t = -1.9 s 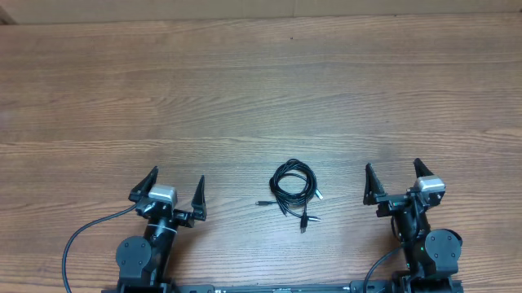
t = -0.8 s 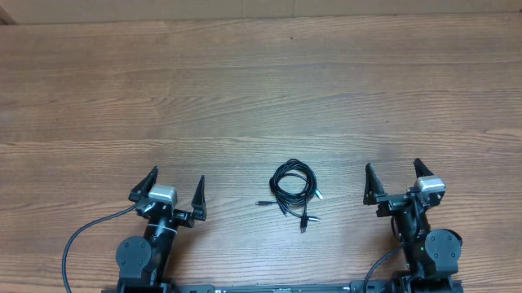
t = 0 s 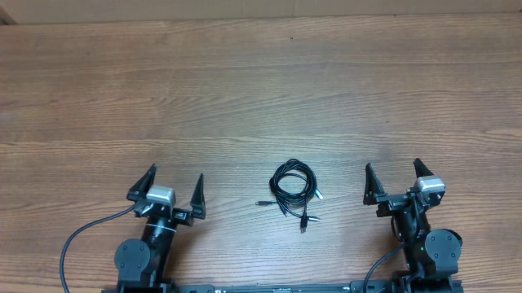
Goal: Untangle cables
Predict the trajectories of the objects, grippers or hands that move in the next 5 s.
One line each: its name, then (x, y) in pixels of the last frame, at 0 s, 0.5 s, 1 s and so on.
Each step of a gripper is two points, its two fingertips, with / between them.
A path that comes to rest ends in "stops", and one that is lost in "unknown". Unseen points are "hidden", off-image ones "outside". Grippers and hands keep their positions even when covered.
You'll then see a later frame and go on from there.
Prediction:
black coiled cable bundle: (293, 187) (293, 187) (293, 187) (293, 187) (293, 187) (292, 187) (286, 184) (263, 173) (258, 168) stops
robot's left gripper: (156, 167)/(200, 175) (146, 166)/(193, 174) (152, 143)/(199, 153) (212, 125)/(242, 138) (235, 146)/(264, 146) (261, 159)/(285, 177) (272, 170)/(273, 171) (239, 159)/(240, 159) (236, 145)/(266, 142) (234, 128)/(267, 145) (246, 124)/(265, 150)

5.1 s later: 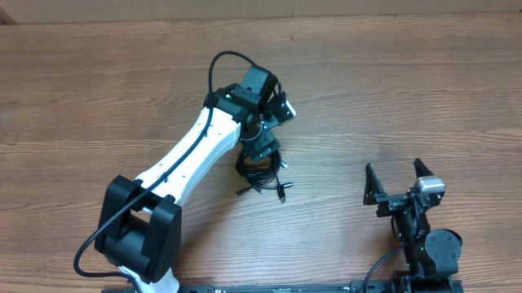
black coiled cable bundle: (259, 168) (259, 168) (259, 168) (259, 168) (263, 166) (266, 165) (266, 161) (270, 162) stops
robot's left gripper: (249, 121)/(267, 149) (254, 115)/(269, 144) (247, 127)/(258, 150) (255, 137)/(261, 148) (256, 136)/(263, 148) (255, 142)/(261, 151) (253, 144)/(253, 144) (237, 155)/(259, 154) (239, 140)/(261, 149) (243, 140)/(259, 150) (242, 150)/(255, 158)

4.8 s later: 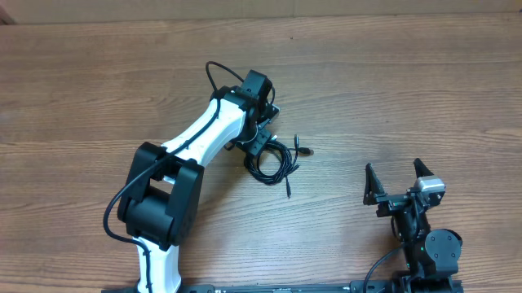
black coiled cable bundle: (272, 162) (268, 162) (272, 161) (276, 146) (280, 145) (282, 145) (285, 144) (288, 150) (293, 159) (288, 160) (287, 159)
robot's left gripper: (244, 142)/(258, 151) (249, 153)/(249, 153) (251, 155)/(252, 155) (254, 141)/(255, 141) (259, 144)/(260, 145) (263, 143)/(264, 143) (264, 141)/(265, 141) (264, 141)/(265, 142) (278, 150)/(279, 151) (273, 149)/(274, 149) (269, 147)/(270, 147)
robot's right gripper: (370, 166)/(413, 161) (370, 166)/(413, 161) (370, 166)/(413, 161) (370, 166)/(413, 161) (367, 166)/(404, 162) (357, 172)/(373, 171) (340, 173)/(357, 168) (326, 161)/(334, 161) (300, 158)/(306, 161) (304, 157)/(310, 162) (306, 157)/(313, 163)

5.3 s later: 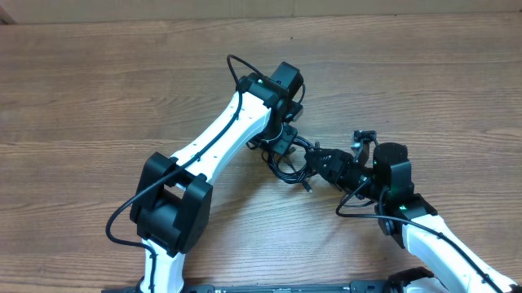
black coiled cable bundle: (290, 160) (294, 162) (298, 161) (292, 159) (274, 144) (266, 133) (273, 134) (274, 135) (276, 139) (282, 135) (278, 123)
robot's left gripper: (274, 149)/(275, 149) (281, 151)/(281, 152) (282, 149)/(283, 149) (280, 147)/(281, 147) (242, 125)/(243, 126) (250, 127)/(251, 127) (254, 130)/(255, 130) (255, 130)/(256, 130) (258, 132)/(259, 132) (263, 130)/(264, 130) (253, 113)/(254, 113)
robot's right gripper: (307, 156)/(313, 162) (308, 157)/(313, 162) (310, 159)/(312, 162) (309, 164)/(309, 164) (311, 152)/(311, 152) (315, 146)/(317, 149) (295, 150)/(301, 152) (298, 136)/(307, 137) (305, 144)/(314, 145) (305, 149)/(313, 150) (322, 158)/(331, 159)

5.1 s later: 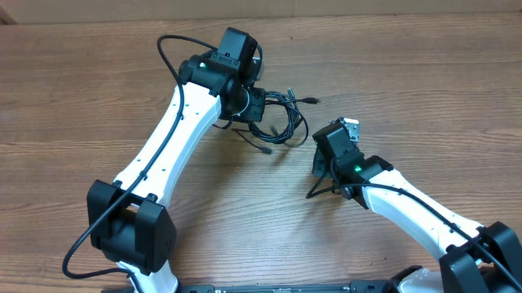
black coiled cable bundle: (277, 120) (275, 121) (275, 124) (276, 126) (279, 125) (277, 127) (279, 139) (282, 144) (282, 143) (280, 137) (279, 129)
robot's left gripper: (252, 113)/(253, 113) (251, 115)/(252, 114) (254, 120)/(255, 120) (258, 128)/(259, 128) (259, 127)/(260, 127) (256, 116)/(264, 116) (258, 114)/(274, 121) (270, 127)/(279, 135) (273, 136)/(273, 136) (251, 114)/(251, 114) (249, 113)/(249, 113)
robot's right gripper: (324, 156)/(334, 158) (297, 158)/(321, 162) (282, 146)/(304, 156) (288, 135)/(301, 145) (290, 136)/(290, 136) (277, 146)/(278, 146) (285, 152)/(285, 152) (288, 155)/(288, 155) (290, 157)/(290, 157) (302, 149)/(310, 150) (298, 148)/(310, 149)

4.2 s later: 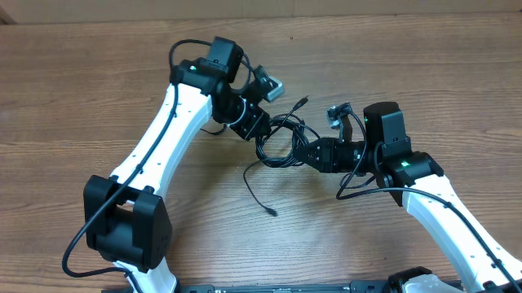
black coiled cable bundle: (281, 142) (280, 134) (278, 126) (278, 120) (285, 123) (292, 125) (295, 123) (285, 122) (273, 115) (272, 111) (287, 110)
robot's left gripper: (266, 129)/(267, 129) (253, 113)/(253, 113) (247, 113)/(247, 113) (256, 117)/(256, 117) (260, 118)/(261, 118) (280, 116)/(280, 116) (292, 114)/(292, 114) (277, 107)/(277, 107) (265, 101)/(265, 101) (257, 98)/(257, 98) (277, 94)/(278, 94)
robot's right gripper: (298, 154)/(298, 154) (302, 148)/(312, 149) (297, 142)/(309, 145) (289, 126)/(301, 130) (289, 128)/(303, 129) (299, 134)/(311, 136) (306, 135)/(306, 135) (291, 135)/(291, 135) (293, 138)/(293, 138) (299, 137)/(312, 139) (297, 119)/(306, 137)

